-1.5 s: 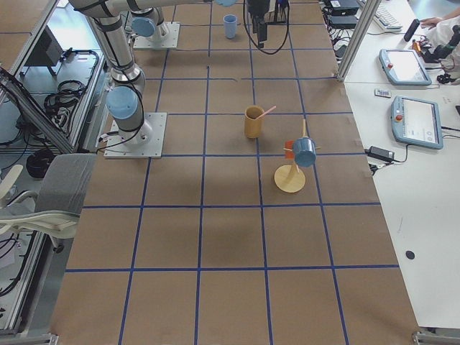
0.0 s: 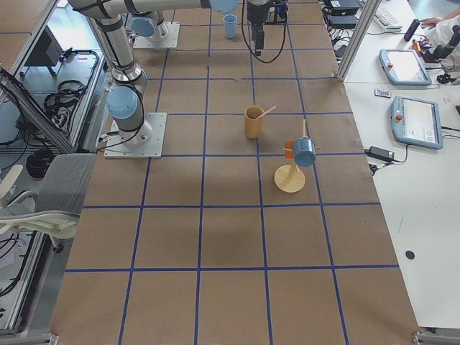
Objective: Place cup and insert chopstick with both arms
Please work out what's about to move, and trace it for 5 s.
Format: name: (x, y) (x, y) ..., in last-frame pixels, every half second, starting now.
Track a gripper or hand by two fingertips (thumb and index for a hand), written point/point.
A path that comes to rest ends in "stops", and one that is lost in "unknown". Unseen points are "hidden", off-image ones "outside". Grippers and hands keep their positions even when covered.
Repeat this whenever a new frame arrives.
light blue cup: (230, 27) hidden hidden hidden (230, 27) (231, 26) (238, 24) hidden hidden hidden (280, 68)
pink chopstick: (262, 116) (262, 116) (262, 116) (262, 116) (262, 116) (261, 116) (260, 117) (260, 116) (261, 113) (264, 104) (270, 90)
right gripper: (258, 56)/(258, 54) (262, 69)/(262, 67) (266, 83)/(267, 80) (270, 96)/(270, 93) (270, 109)/(270, 106) (271, 114)/(272, 110) (269, 113)/(269, 111) (270, 109)/(270, 107) (273, 104)/(273, 102) (277, 92)/(277, 90) (283, 75)/(283, 73)
left gripper: outside outside outside outside (229, 24)/(230, 20) (229, 29)/(230, 25) (239, 23)/(239, 20) outside outside outside (282, 63)/(283, 59)

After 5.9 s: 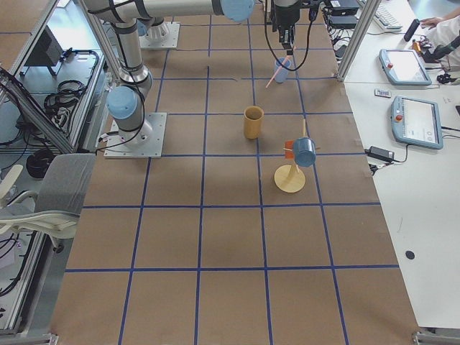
pink chopstick: (278, 71) (281, 64) (283, 56) (285, 49) (286, 53) (286, 57) (284, 61) (285, 64) stops
right gripper: (290, 55)/(290, 52) (290, 47)/(290, 45) (291, 39)/(291, 38) (291, 32)/(292, 30) (291, 36)/(292, 35) (291, 41)/(292, 40) (290, 47)/(291, 45) (286, 50)/(287, 48) (282, 53)/(282, 50) (275, 53)/(275, 50) (267, 50)/(267, 47)
human hand: (424, 26)/(420, 22) (424, 26)/(420, 22) (424, 26)/(420, 22) (424, 26)/(420, 22) (424, 26)/(420, 22) (424, 26)/(420, 22) (424, 26)/(420, 22) (422, 19)/(418, 16) (418, 10)/(414, 7) (417, 5)/(412, 3) (417, 5)/(412, 3)

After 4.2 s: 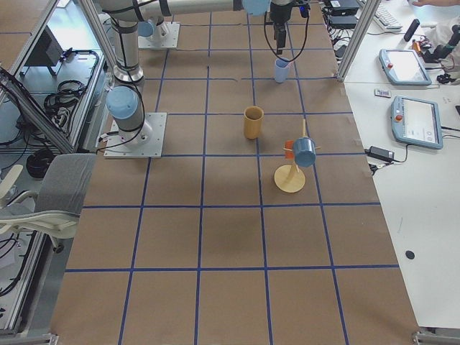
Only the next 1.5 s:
right gripper: (280, 55)/(280, 52) (271, 52)/(271, 49) (262, 48)/(262, 46) (254, 45)/(254, 43)

